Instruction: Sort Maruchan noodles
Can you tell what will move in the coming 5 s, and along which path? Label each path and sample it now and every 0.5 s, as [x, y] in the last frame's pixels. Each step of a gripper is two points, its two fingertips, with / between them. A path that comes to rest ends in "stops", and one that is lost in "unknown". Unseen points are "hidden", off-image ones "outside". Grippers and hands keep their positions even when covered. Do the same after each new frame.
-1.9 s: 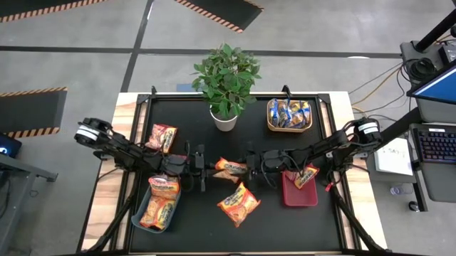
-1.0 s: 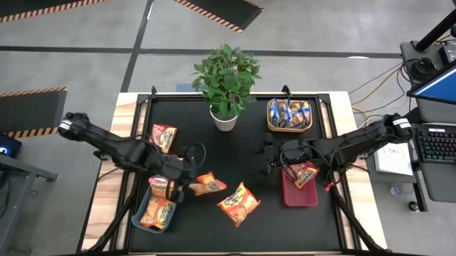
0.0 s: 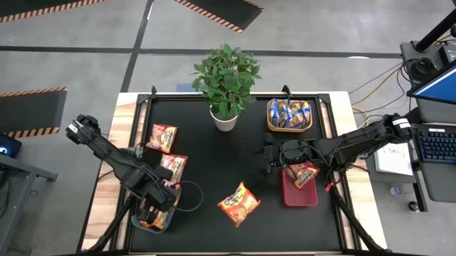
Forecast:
orange noodle packet: [239, 204] [239, 204] [239, 204] [239, 204] [239, 204] [237, 198] [233, 187] [231, 179] [233, 179] [235, 178] [237, 177]
left gripper: [150, 213]/[147, 214] [156, 214]/[146, 213] [162, 208]/[150, 213] [181, 192]/[172, 205] [203, 179]/[198, 193] [212, 176]/[208, 187] [215, 175]/[212, 183] [216, 177]/[215, 183] [224, 176]/[223, 181] [230, 176]/[228, 181] [231, 175]/[229, 180]
right gripper: [256, 152]/[257, 171] [256, 152]/[257, 171] [256, 152]/[257, 171] [255, 153]/[256, 171] [249, 167]/[252, 181] [243, 175]/[246, 185] [239, 174]/[241, 181] [237, 174]/[238, 177] [242, 174]/[243, 178] [244, 175]/[245, 178] [246, 176]/[247, 178]

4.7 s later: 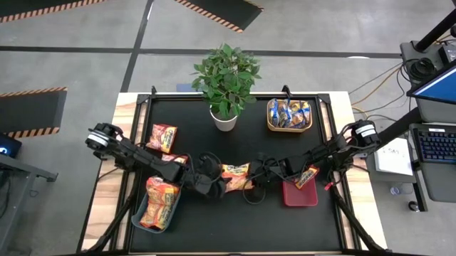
orange noodle packet: [236, 177] [237, 177] [237, 178] [238, 178] [240, 180] [241, 190] [229, 203] [229, 202] [228, 202] [228, 198] [226, 193]
left gripper: [231, 176]/[229, 181] [229, 175]/[228, 180] [230, 177]/[229, 182] [234, 181]/[233, 184] [234, 183]/[233, 186] [234, 190]/[233, 194] [227, 190]/[223, 201] [222, 191]/[218, 205] [220, 198]/[217, 210] [219, 199]/[219, 210] [219, 197]/[221, 208]
right gripper: [245, 176]/[246, 178] [246, 176]/[247, 178] [246, 175]/[247, 179] [246, 174]/[248, 180] [250, 169]/[253, 180] [257, 161]/[260, 168] [256, 161]/[259, 168] [253, 170]/[256, 179] [240, 187]/[244, 200] [235, 188]/[238, 197] [233, 185]/[235, 190]

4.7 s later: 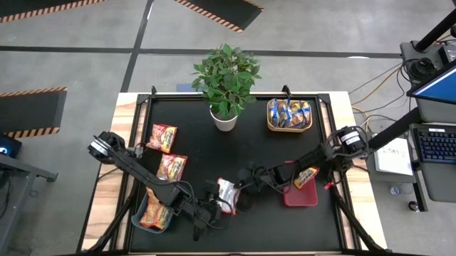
orange noodle packet: [227, 196] [226, 191] [226, 191] [226, 191] [226, 190] [225, 193] [209, 202] [184, 211] [166, 219] [151, 225] [152, 224]
left gripper: [219, 198]/[220, 210] [218, 197]/[222, 208] [218, 196]/[223, 207] [219, 196]/[225, 207] [219, 196]/[225, 205] [217, 197]/[219, 201] [200, 199]/[200, 203] [175, 206]/[175, 210] [160, 214]/[158, 216] [148, 220]/[143, 223] [148, 223]/[140, 231]
right gripper: [234, 187]/[236, 193] [233, 183]/[234, 188] [233, 183]/[234, 187] [233, 182]/[234, 187] [234, 181]/[235, 187] [237, 177]/[241, 186] [241, 173]/[245, 182] stops

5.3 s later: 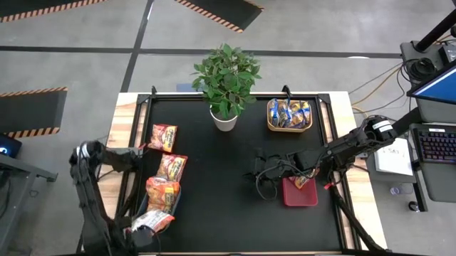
orange noodle packet: [152, 223] [151, 224] [152, 224] [156, 215] [157, 212] [157, 213] [156, 213] stops
left gripper: [143, 225]/[138, 232] [135, 227]/[143, 237] [135, 227]/[145, 235] [143, 218]/[151, 223] [145, 213]/[155, 215] [143, 215]/[156, 220] [143, 212]/[159, 216] [144, 213]/[162, 215] [154, 206]/[171, 210] [190, 179]/[197, 190] [187, 152]/[191, 163]

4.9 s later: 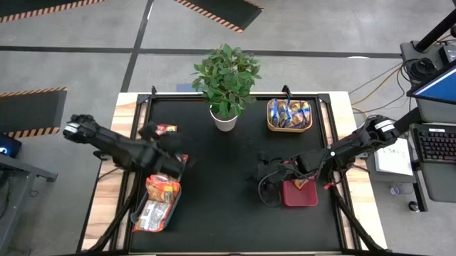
dark red noodle packet: [162, 138] hidden hidden hidden hidden [190, 140] [189, 140] [189, 139] [189, 139] [191, 141] [193, 143]
left gripper: [187, 153]/[191, 164] [186, 150]/[189, 160] [185, 147]/[187, 155] [186, 147]/[186, 154] [191, 158]/[191, 167] [193, 158]/[192, 167] [190, 149]/[188, 154] stops
right gripper: [247, 178]/[250, 186] [247, 177]/[250, 185] [247, 176]/[251, 184] [245, 174]/[249, 182] [236, 167]/[239, 175] [222, 158]/[225, 166] [204, 149]/[206, 157] [194, 143]/[195, 153] [192, 142]/[193, 153] [191, 143]/[192, 152] [191, 146]/[192, 152]

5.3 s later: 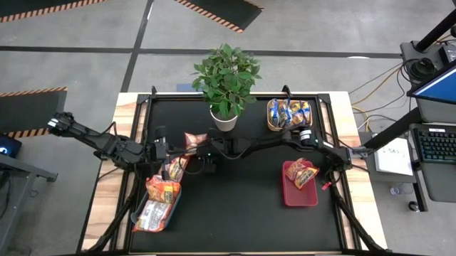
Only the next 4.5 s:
dark red noodle packet: [195, 144] [226, 166] [229, 174] [231, 174] [233, 174] [234, 174] [235, 175] [234, 175] stops
left gripper: [189, 150]/[188, 154] [189, 150]/[188, 154] [191, 151]/[190, 155] [204, 160]/[203, 164] [218, 169]/[216, 173] [231, 177]/[229, 181] stops
right gripper: [191, 148]/[192, 151] [222, 169]/[222, 172] [229, 176]/[230, 179] [235, 173]/[236, 178] [240, 169]/[242, 176] [245, 166]/[247, 174] [244, 165]/[247, 176] [241, 166]/[244, 178] [235, 169]/[238, 180] [234, 170]/[237, 180]

